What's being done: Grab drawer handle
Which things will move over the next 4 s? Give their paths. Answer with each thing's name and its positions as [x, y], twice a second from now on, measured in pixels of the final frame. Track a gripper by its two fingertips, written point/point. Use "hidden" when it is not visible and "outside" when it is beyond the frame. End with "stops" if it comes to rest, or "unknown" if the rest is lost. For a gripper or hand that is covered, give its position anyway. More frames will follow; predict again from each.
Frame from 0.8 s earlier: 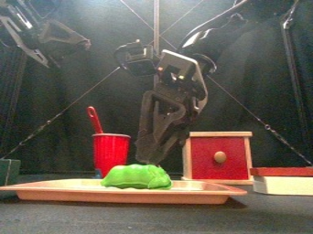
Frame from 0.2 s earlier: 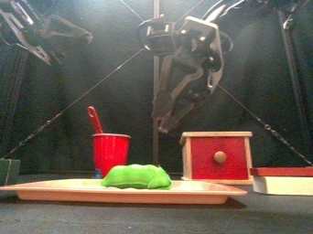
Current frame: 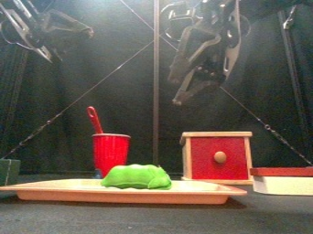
left gripper: [93, 31]/[91, 36] [113, 52]/[112, 57] [142, 72]/[141, 77] [171, 92]/[169, 96] [187, 109]/[185, 114] [194, 125]/[191, 128] [192, 133]/[188, 135] stops
right gripper: [171, 82]/[176, 103] [207, 82]/[215, 102] [219, 87]/[230, 101] [227, 88]/[240, 100] [229, 110]/[245, 121] [224, 132]/[244, 139] [217, 143]/[239, 148] [215, 151]/[237, 154] [210, 155]/[232, 158]

